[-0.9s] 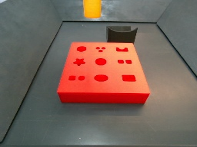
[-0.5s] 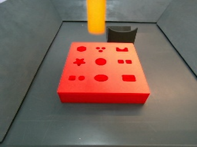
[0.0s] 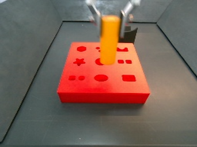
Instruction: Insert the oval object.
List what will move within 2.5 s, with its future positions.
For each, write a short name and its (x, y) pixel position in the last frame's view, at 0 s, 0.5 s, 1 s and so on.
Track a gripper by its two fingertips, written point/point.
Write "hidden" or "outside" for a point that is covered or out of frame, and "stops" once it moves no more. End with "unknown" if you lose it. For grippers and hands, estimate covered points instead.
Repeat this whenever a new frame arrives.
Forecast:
orange oval peg: (109, 40) (105, 50) (105, 59) (102, 63) (101, 66) (103, 72)
gripper: (118, 33)/(99, 34) (113, 44)/(97, 45) (112, 52)/(96, 53) (107, 57)/(91, 58) (108, 61)/(93, 61) (109, 67)/(95, 67)

